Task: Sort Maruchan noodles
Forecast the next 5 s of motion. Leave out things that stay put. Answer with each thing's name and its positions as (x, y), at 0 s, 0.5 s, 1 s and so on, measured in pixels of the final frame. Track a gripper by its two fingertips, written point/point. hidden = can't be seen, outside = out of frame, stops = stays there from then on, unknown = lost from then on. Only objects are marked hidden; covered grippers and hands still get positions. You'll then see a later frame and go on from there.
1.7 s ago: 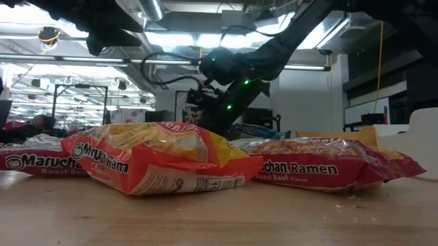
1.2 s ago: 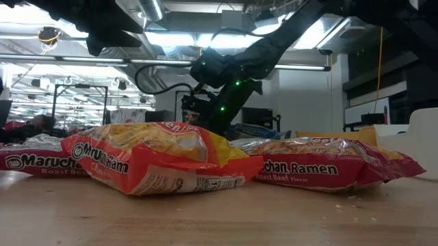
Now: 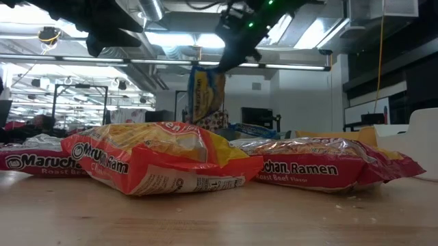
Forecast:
blue and yellow ramen packet: (206, 94) (256, 97) (262, 110) (261, 117) (256, 122) (255, 128) (260, 128) (260, 128) (258, 128) (256, 127) (261, 128)
robot's right gripper: (220, 65)/(220, 65) (267, 70)/(267, 70) (264, 87)/(264, 87) (256, 89)/(256, 89) (241, 95)/(241, 95) (235, 90)/(238, 87) (257, 98)/(259, 99) (271, 114)/(271, 116) (275, 134)/(273, 130) (265, 124)/(264, 118) (267, 116)/(266, 112)

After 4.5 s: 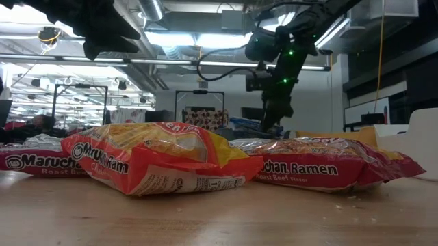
dark red and white ramen packet: (264, 152) (264, 152) (264, 152) (262, 152) (261, 152) (256, 148) (257, 131) (295, 104) (322, 114) (335, 123) (342, 123)
robot's right gripper: (265, 124)/(264, 118) (267, 116)/(266, 112) (299, 100)/(291, 103) (297, 122)/(280, 125) (287, 156)/(275, 151) (276, 152)/(275, 152) (275, 107)/(275, 107) (310, 73)/(310, 73) (336, 91)/(336, 91) (335, 99)/(335, 99) (332, 98)/(332, 98)

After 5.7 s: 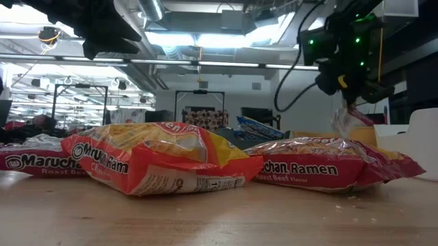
dark red and white ramen packet: (351, 122) (343, 138) (338, 146) (338, 146) (339, 146) (339, 147) (339, 148) hidden hidden (340, 148) (340, 148)
yellow plastic bin: (334, 146) (340, 146) (342, 146) stops
robot's right gripper: (351, 98)/(351, 98) (345, 120)/(345, 119) (337, 124)/(329, 119) (333, 111)/(328, 108) (356, 133)/(351, 128) (349, 141)/(347, 137) (334, 135)/(335, 134) (343, 117)/(345, 112) (363, 128)/(363, 122) (337, 138)/(339, 138) (301, 97)/(303, 102)

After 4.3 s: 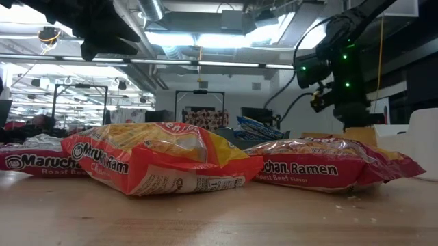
dark red roast beef ramen packet: (330, 164) (330, 164) (330, 164) (330, 164) (320, 163) (298, 163) (295, 148) (300, 110) (323, 102) (333, 125) (336, 132)
robot's right gripper: (360, 140)/(361, 136) (320, 120)/(323, 119) (318, 75)/(312, 86) (392, 52)/(353, 76) (380, 172)/(343, 164) (348, 170)/(340, 167) (325, 136)/(325, 136) (314, 85)/(314, 85) (343, 79)/(343, 79) (353, 107)/(353, 107) (361, 121)/(366, 121)

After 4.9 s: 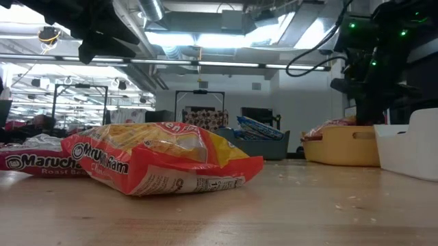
dark red roast beef ramen packet: (45, 156) (45, 156) (45, 156) (45, 156) (45, 156) (45, 156) (60, 156) (83, 154) hidden hidden hidden
orange chicken ramen packet: (162, 159) (162, 159) (162, 159) (162, 159) (162, 159) (162, 159) (165, 159) (178, 160) (195, 163) (209, 165) (209, 165)
robot's left gripper: (136, 55)/(139, 43) (136, 55)/(139, 43) (135, 56)/(139, 45) (135, 56)/(139, 45) (130, 63)/(132, 50) (56, 119)/(57, 105) outside (123, 158)/(132, 155) (199, 163)/(211, 156) (193, 133)/(204, 124) (195, 143)/(205, 139)
robot's right gripper: (360, 120)/(362, 120) (348, 100)/(359, 101) (333, 103)/(340, 102) (354, 120)/(360, 117) (304, 70)/(309, 71) (290, 65)/(292, 68) (272, 85)/(274, 87) (257, 88)/(260, 90) (255, 110)/(255, 111) (273, 145)/(263, 135) (276, 152)/(267, 144)

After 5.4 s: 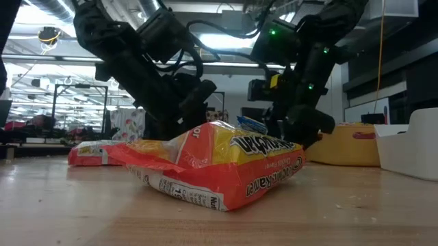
dark red roast beef ramen packet: hidden hidden hidden (281, 100) (323, 98) (336, 105) (333, 111) (328, 117) (324, 121) (322, 121) (319, 121)
robot's left gripper: (205, 155)/(215, 150) (205, 154)/(215, 149) (210, 117)/(219, 105) (207, 67)/(214, 52) (201, 70)/(209, 56) (200, 70)/(208, 55) (199, 68)/(207, 52) (199, 67)/(206, 52) (238, 87)/(247, 76) (277, 126)/(287, 119) (292, 138)/(303, 131)
robot's right gripper: (274, 166)/(265, 156) (272, 164)/(269, 161) (275, 144)/(275, 144) (292, 104)/(292, 104) (351, 91)/(351, 91) (350, 98)/(350, 98) (342, 115)/(342, 115) (325, 120)/(338, 120) (329, 116)/(345, 113) (330, 115)/(345, 112) (346, 112)/(359, 107)

